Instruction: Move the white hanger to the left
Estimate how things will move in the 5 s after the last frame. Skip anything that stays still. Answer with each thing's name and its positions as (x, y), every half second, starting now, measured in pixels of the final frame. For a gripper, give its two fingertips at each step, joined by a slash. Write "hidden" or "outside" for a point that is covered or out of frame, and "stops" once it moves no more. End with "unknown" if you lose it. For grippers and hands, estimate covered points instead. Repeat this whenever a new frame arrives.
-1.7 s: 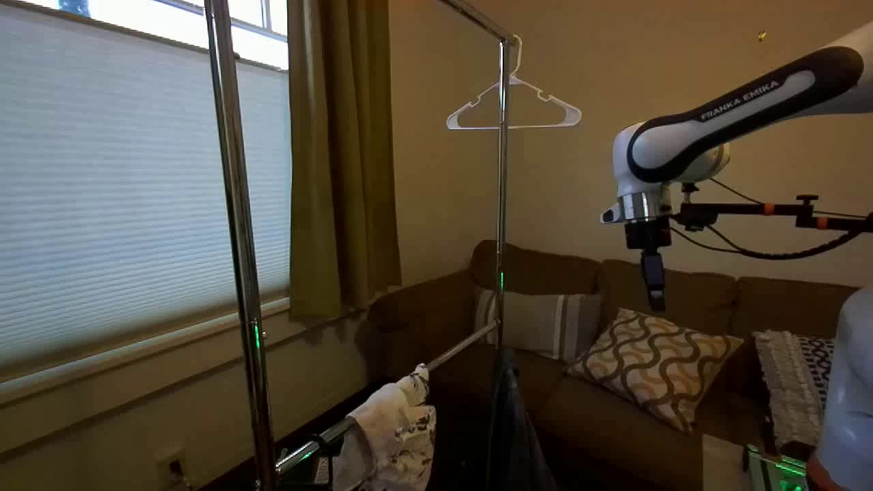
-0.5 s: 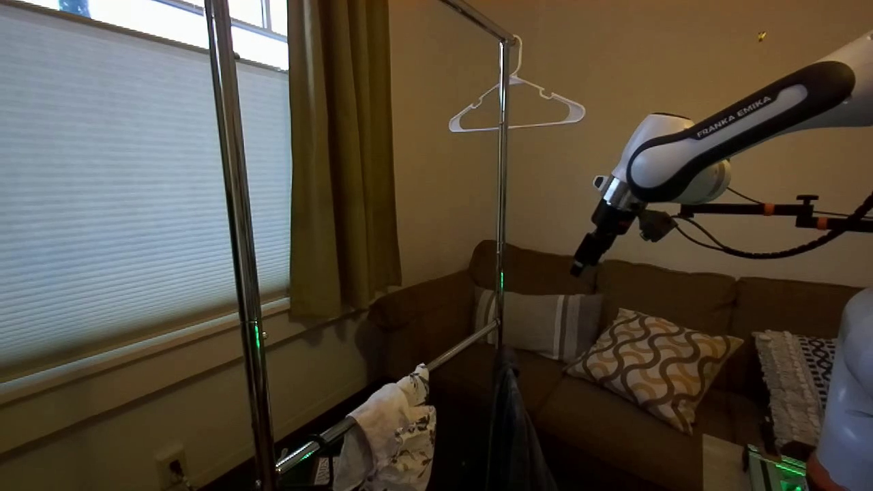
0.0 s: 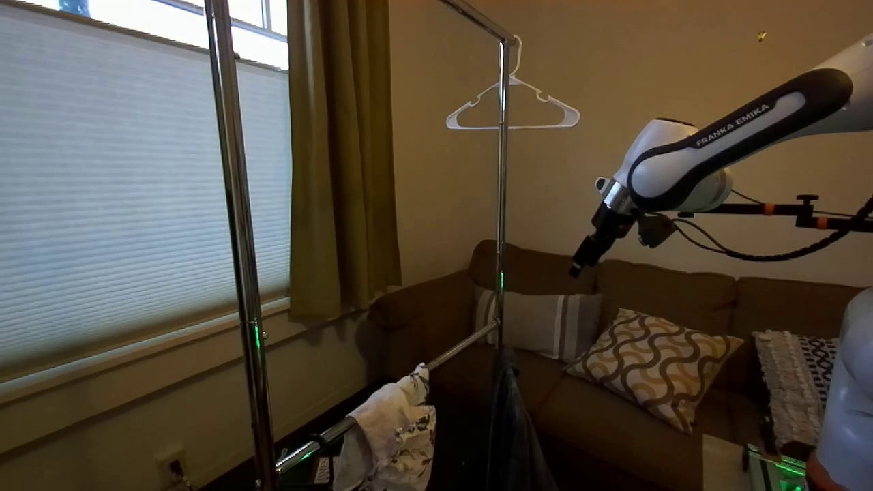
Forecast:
gripper: (589, 265)/(574, 276) (589, 265)/(574, 276) (588, 265)/(574, 276) (588, 265)/(574, 276) (582, 260)/(565, 268) (571, 169)/(550, 167) (578, 104)/(560, 93) (578, 89)/(561, 75) (590, 47)/(576, 26) stops

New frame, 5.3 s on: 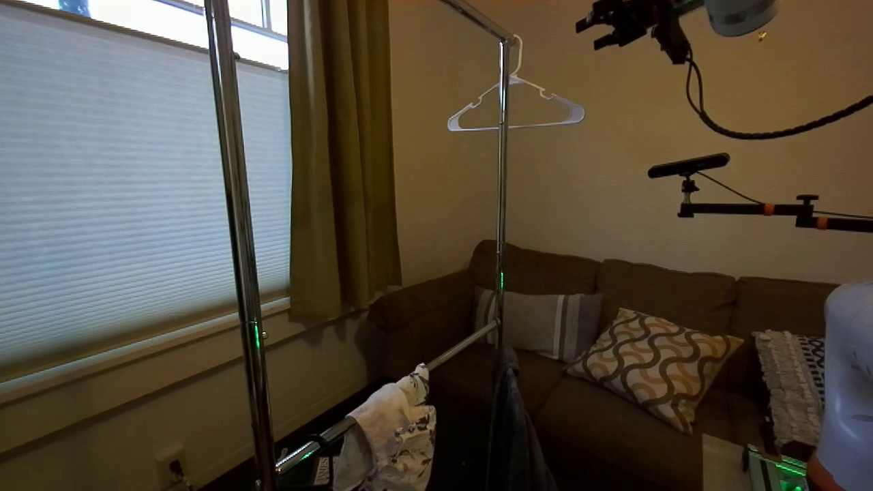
white plastic hanger: (516, 98) (513, 98) (516, 98) (513, 98) (513, 98) (515, 97) (514, 89) (525, 85) (545, 114) (575, 151) (626, 192)
gripper: (594, 46)/(577, 31) (601, 68)/(586, 67) (594, 85)/(585, 87) (578, 101)/(566, 106) (558, 117)/(552, 120) (557, 119)/(557, 119) (560, 101)/(559, 101) (567, 89)/(566, 89) (576, 93)/(575, 93) (616, 128)/(615, 128) (676, 156)/(676, 156)

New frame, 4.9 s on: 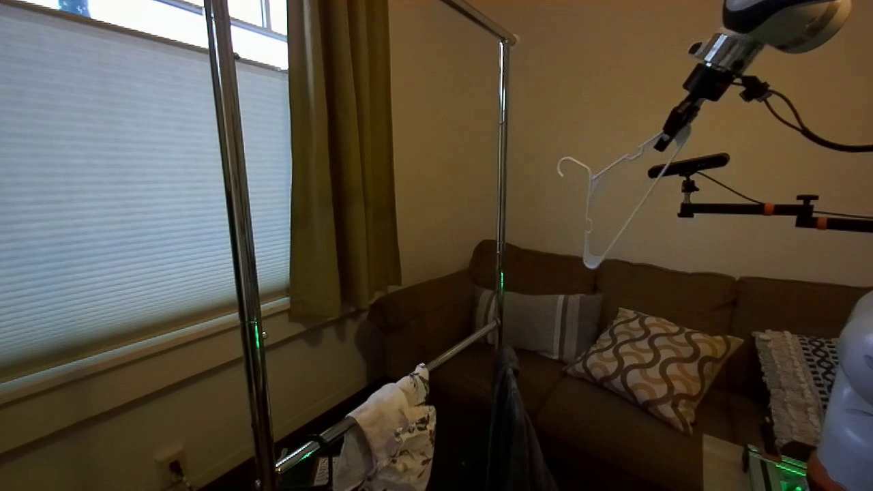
white plastic hanger: (618, 188) (650, 204) (540, 108) hidden hidden hidden (247, 4) (240, 3) (230, 3) (226, 9) (228, 22)
gripper: (660, 151)/(659, 151) (705, 140)/(705, 140) (619, 56)/(619, 55) outside outside outside outside outside outside outside outside

